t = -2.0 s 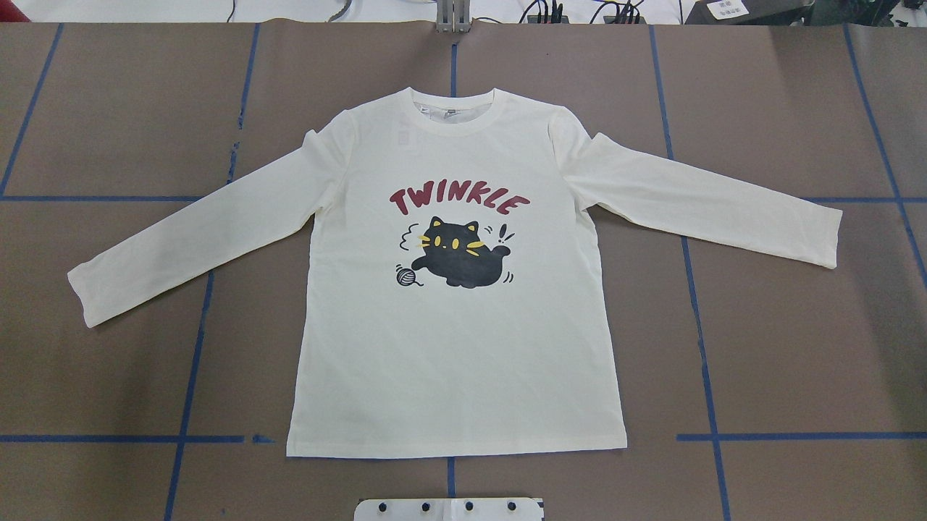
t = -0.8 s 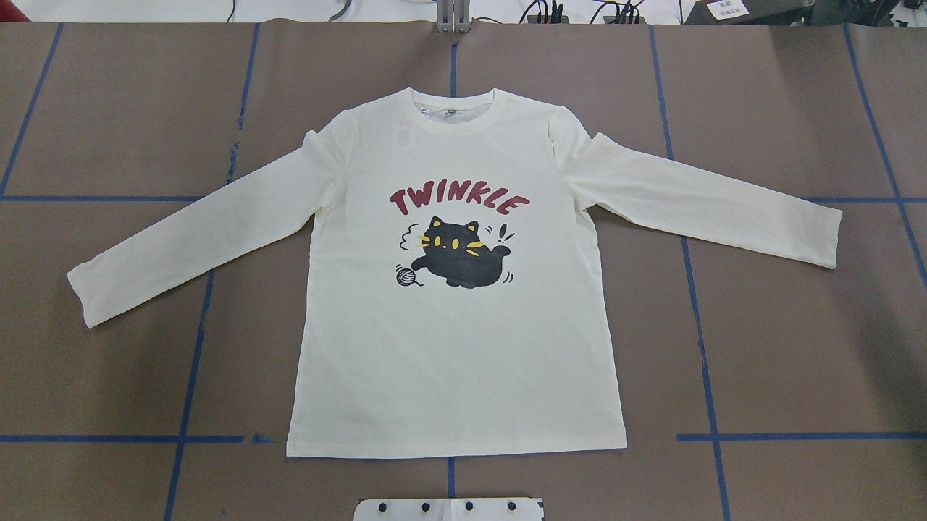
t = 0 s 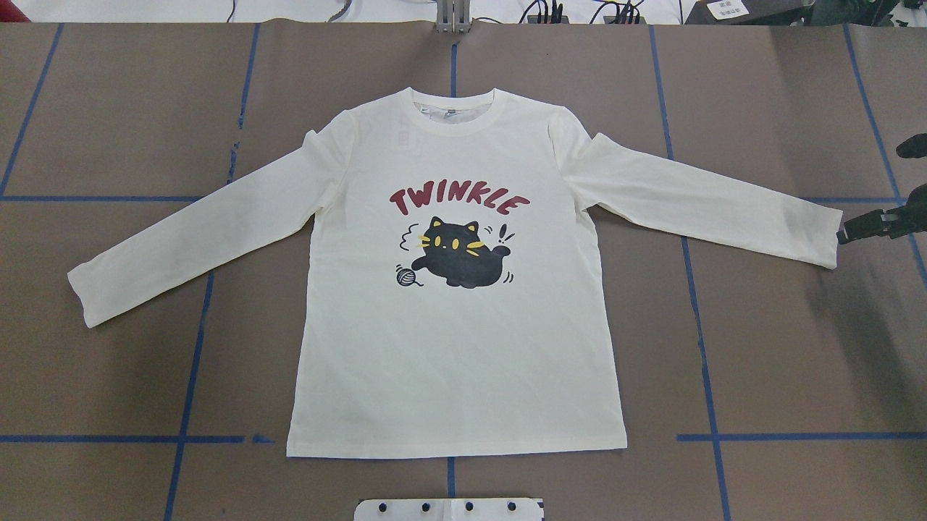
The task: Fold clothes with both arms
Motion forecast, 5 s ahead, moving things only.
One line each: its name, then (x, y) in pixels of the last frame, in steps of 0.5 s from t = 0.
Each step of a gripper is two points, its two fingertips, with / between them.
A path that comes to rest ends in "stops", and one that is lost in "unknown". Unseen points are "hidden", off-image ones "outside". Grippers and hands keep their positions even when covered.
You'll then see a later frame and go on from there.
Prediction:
white long-sleeve shirt: (453, 266) (453, 266) (453, 266) (453, 266) (453, 266) (453, 266) (453, 266) (451, 265) (435, 266) (425, 269) (424, 272)
robot's right gripper: (834, 237)/(880, 232) (810, 238)/(855, 231) (806, 243)/(851, 237) (811, 247)/(856, 241) (813, 244)/(849, 240) (827, 232)/(831, 232) (817, 221)/(818, 221) (717, 165)/(717, 166) (558, 114)/(558, 115) (396, 84)/(397, 84) (353, 139)/(353, 140)

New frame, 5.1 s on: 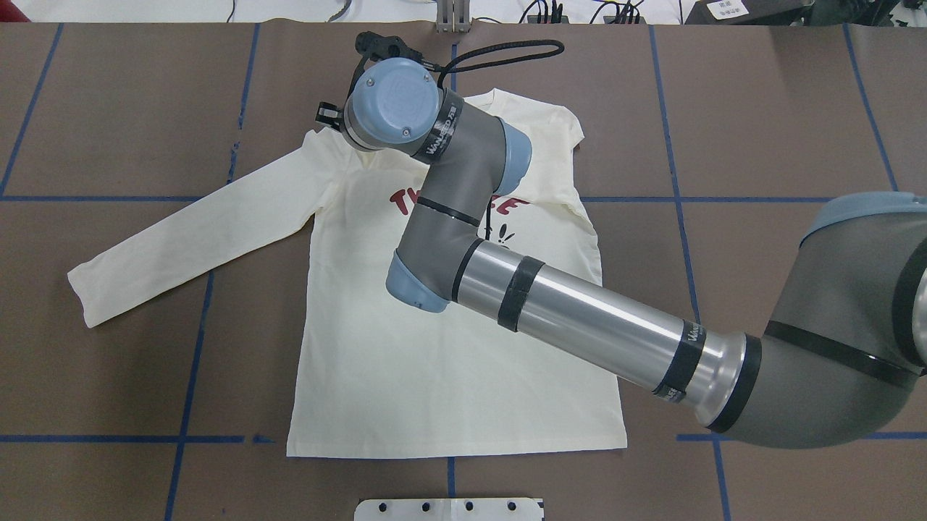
robot's left gripper: outside outside outside outside (22, 237)/(76, 226) (53, 280)/(106, 266) (51, 290)/(105, 276) (55, 296)/(106, 282) (75, 293)/(99, 285) (96, 287)/(97, 287) (123, 248)/(124, 248)
robot's right gripper: (347, 147)/(348, 147) (307, 153)/(316, 155) (281, 145)/(333, 155) (363, 138)/(419, 149) (535, 119)/(591, 123) (616, 114)/(672, 115) (620, 114)/(676, 116) (620, 114)/(676, 115) (619, 114)/(675, 115) (623, 115)/(678, 117) (668, 151)/(723, 153)

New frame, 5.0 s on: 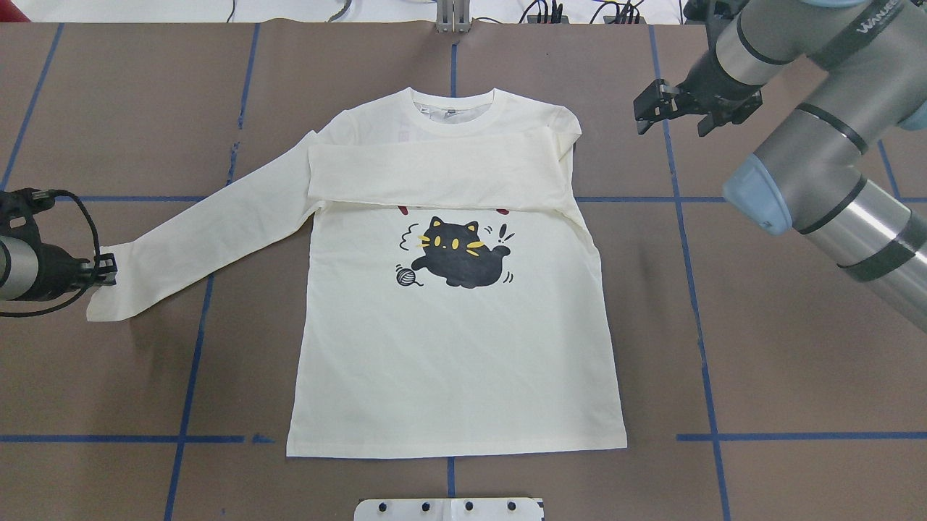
white long-sleeve shirt: (426, 272) (438, 268) (447, 270) (452, 275) stops
robot's left gripper: (119, 257)/(120, 257) (195, 134)/(196, 134) (385, 73)/(386, 72) (484, 98)/(485, 97) (523, 122)/(524, 122) (540, 149)/(563, 139) (500, 148)/(551, 132) (390, 187)/(445, 181) (286, 228)/(344, 229) (276, 234)/(335, 236) (278, 236)/(338, 238)
robot's right gripper: (662, 146)/(717, 148) (724, 196)/(781, 198) (743, 210)/(799, 213) (743, 210)/(800, 213) (741, 210)/(797, 213) (735, 207)/(791, 210) (708, 199)/(763, 203) (640, 239)/(696, 246) (580, 323)/(635, 333) (586, 397)/(640, 409) (586, 421)/(640, 434)

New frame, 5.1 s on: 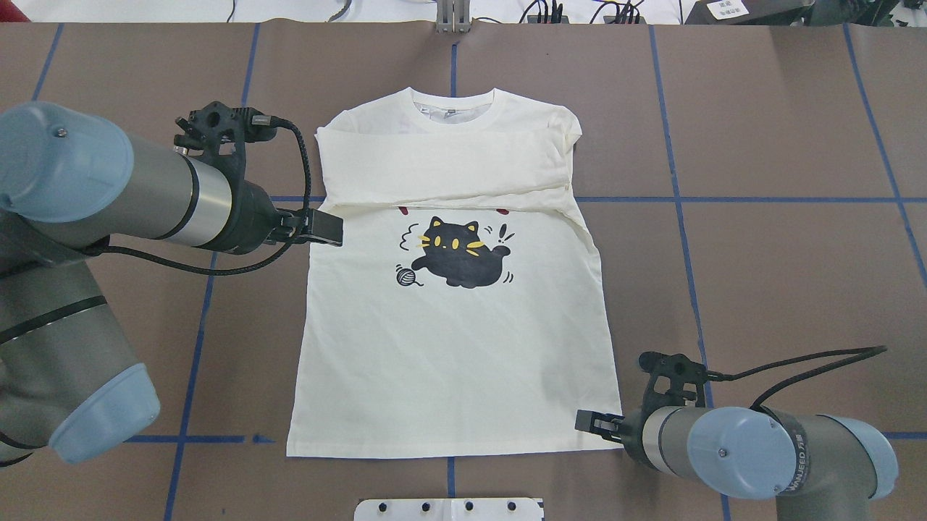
robot's left gripper: (278, 236)/(338, 238) (278, 236)/(339, 238) (276, 262)/(336, 260) (284, 386)/(340, 373) (268, 457)/(323, 442) (268, 467)/(322, 452) (267, 461)/(320, 446) (269, 456)/(316, 444) (277, 451)/(310, 442) (277, 444)/(308, 435) (287, 444)/(306, 439)
robot's right gripper: (586, 422)/(639, 435) (603, 427)/(620, 431) (611, 427)/(613, 428) (615, 426)/(616, 426) (613, 423)/(615, 423) (611, 423)/(613, 424) (614, 418)/(616, 418) (616, 415)/(618, 415) stops

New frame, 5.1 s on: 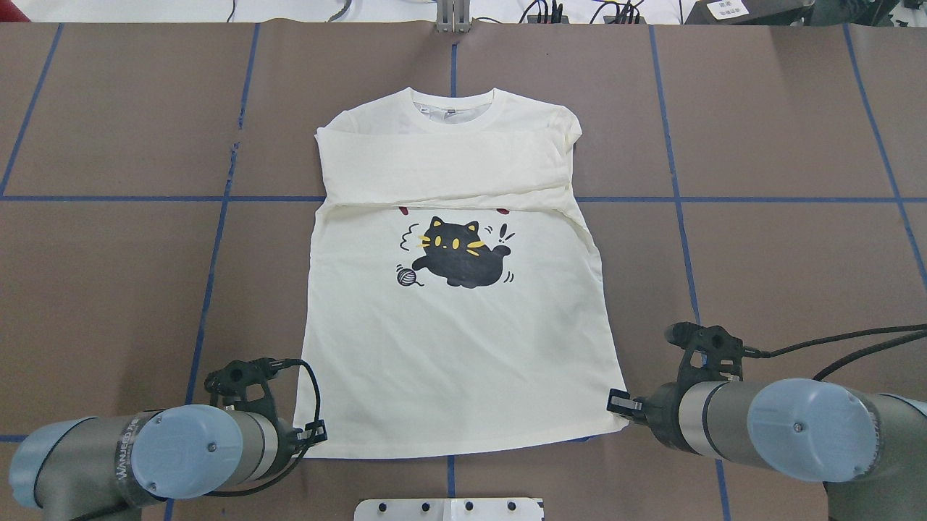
white long-sleeve shirt: (453, 279) (453, 279) (453, 279) (453, 294) (452, 316) (459, 360) (457, 316) (459, 286) (458, 271) (455, 259) (455, 254)
robot's left gripper: (289, 445)/(306, 440) (291, 446)/(306, 442) (298, 440)/(299, 440) (282, 447)/(284, 447) (275, 499)/(277, 498) outside (275, 437)/(276, 436) (261, 336)/(262, 335) (259, 271)/(260, 271) (268, 212)/(270, 212) (290, 198)/(291, 197)
robot's right gripper: (620, 408)/(622, 409) (621, 406)/(622, 407) (622, 407)/(623, 407) (624, 410)/(625, 411) (644, 481)/(645, 481) (636, 470)/(638, 471) (626, 363)/(627, 364) (619, 272)/(620, 272) (612, 211)/(613, 212) (593, 160)/(595, 160) (596, 155)/(597, 156)

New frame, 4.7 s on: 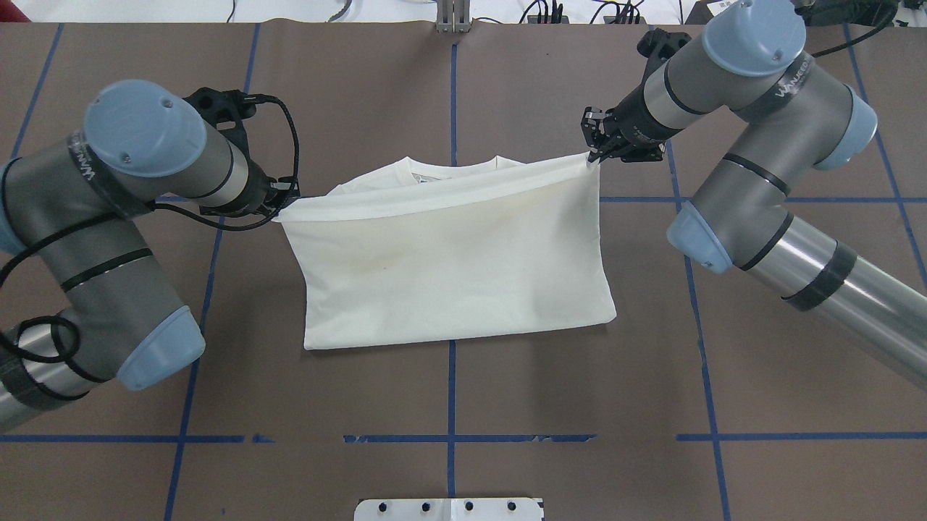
white long-sleeve shirt: (453, 255) (455, 254) (456, 253) (456, 253) (456, 253) (456, 253) (456, 253) (465, 261) (486, 281) (530, 340) (558, 376)
robot's left gripper: (278, 206)/(279, 206) (298, 193)/(300, 193) (304, 190)/(306, 189) (283, 181)/(316, 172) (268, 182)/(325, 167) (270, 180)/(327, 165) (269, 180)/(326, 165) (270, 180)/(327, 165) (276, 186)/(333, 169) (298, 213)/(354, 195) (316, 276)/(373, 257)
robot's right gripper: (593, 154)/(594, 155) (595, 158)/(596, 159) (587, 166)/(594, 169) (565, 173)/(604, 188) (581, 267)/(632, 281) (591, 310)/(641, 321) (586, 321)/(625, 328) (603, 320)/(604, 320) (633, 374)/(634, 374) outside (634, 519)/outside

